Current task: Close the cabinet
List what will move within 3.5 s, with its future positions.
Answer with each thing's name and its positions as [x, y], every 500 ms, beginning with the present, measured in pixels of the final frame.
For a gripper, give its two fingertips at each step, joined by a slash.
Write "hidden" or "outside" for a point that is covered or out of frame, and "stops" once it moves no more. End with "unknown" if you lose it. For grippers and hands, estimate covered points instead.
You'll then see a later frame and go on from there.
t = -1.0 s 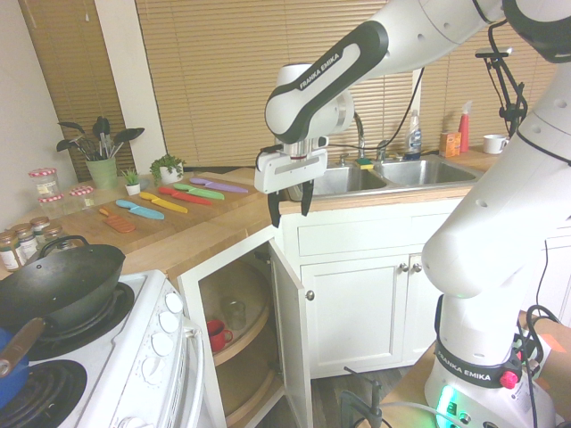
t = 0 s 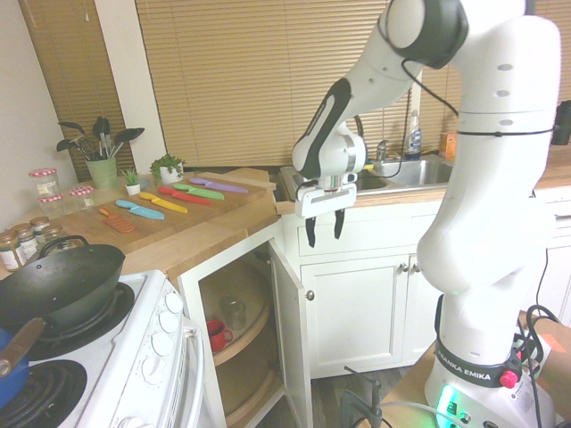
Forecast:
white cabinet door with round knob: [293, 339] [293, 339] [293, 339] [292, 339] [292, 339] [292, 339] [286, 340] [263, 342]
robot gripper: [312, 248]/[337, 239] [300, 271]/[324, 262] [301, 283]/[324, 274] [300, 284]/[320, 275] [300, 284]/[316, 276] [299, 281]/[307, 277] [292, 284]/[296, 283] [259, 295]/[262, 293]

